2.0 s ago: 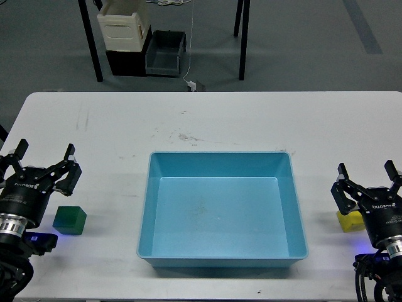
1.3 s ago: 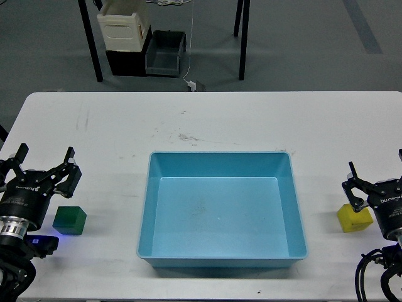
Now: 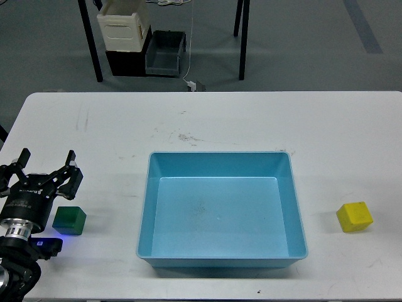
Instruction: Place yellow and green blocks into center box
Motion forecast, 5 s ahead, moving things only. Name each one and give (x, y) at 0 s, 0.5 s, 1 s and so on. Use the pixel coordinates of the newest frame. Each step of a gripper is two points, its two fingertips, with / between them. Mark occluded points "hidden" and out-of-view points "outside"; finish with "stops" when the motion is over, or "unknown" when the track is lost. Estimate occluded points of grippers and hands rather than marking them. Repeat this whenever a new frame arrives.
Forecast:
yellow block: (355, 217) (355, 217) (355, 217) (355, 217) (355, 217) (355, 217) (354, 218) (353, 219) (362, 168) (324, 106) (249, 145)
left gripper: (26, 150)/(72, 152) (28, 155)/(73, 156) (29, 155)/(74, 156) (32, 154)/(76, 156) (33, 157)/(77, 157) (33, 157)/(77, 158) (32, 157)/(77, 158) (31, 159)/(75, 159) stops
right gripper: outside (399, 123)/(376, 145) (392, 149)/(370, 175) (376, 177)/(356, 207) (363, 188)/(346, 220) (354, 198)/(340, 231) (357, 205)/(344, 236) (359, 207)/(344, 231) (370, 157)/(353, 179) (333, 93)/(313, 119) (253, 132)/(243, 158)

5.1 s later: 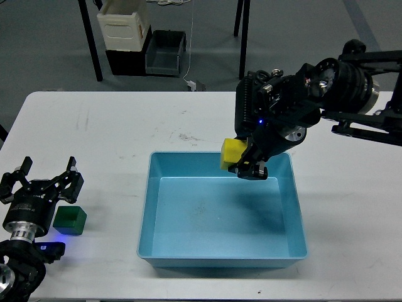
yellow block: (235, 155) (233, 203) stops
left gripper: (28, 159)/(72, 159) (26, 158)/(71, 158) (25, 154)/(70, 154) (9, 133)/(54, 138) (0, 108)/(27, 111) outside outside outside (42, 138)/(13, 116) (39, 189)/(13, 161) (40, 228)/(18, 198)
right gripper: (239, 142)/(230, 169) (234, 189)/(229, 215) (229, 181)/(225, 211) (196, 124)/(185, 154) (177, 47)/(170, 67) (257, 16)/(272, 4) (365, 66)/(388, 38) (400, 114)/(401, 104) outside outside outside

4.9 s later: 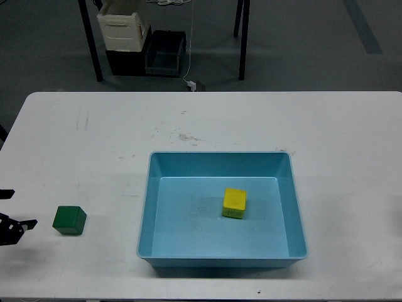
green block: (70, 220) (70, 220) (74, 220) (78, 219) (82, 222) (76, 187) (102, 108) (193, 123) (203, 185) (194, 194) (185, 204)
left gripper: (35, 223)/(13, 193) (51, 238)/(30, 209) (70, 237)/(50, 209) (90, 233)/(71, 208) (95, 226)/(81, 208) (89, 189)/(74, 175) (110, 107)/(90, 96) (204, 126)/(186, 106) (214, 197)/(209, 171) (205, 205)/(201, 180) (197, 213)/(193, 189)

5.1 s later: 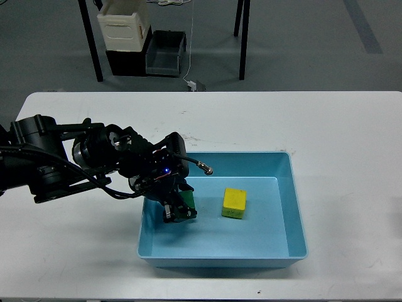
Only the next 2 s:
left gripper: (195, 214)/(192, 190) (259, 142)/(237, 124) (188, 32)/(191, 69) (85, 58)/(122, 85) (49, 94)/(95, 108)
right gripper: outside outside (388, 79)/(401, 74) (375, 119)/(401, 117) (376, 146)/(401, 146)

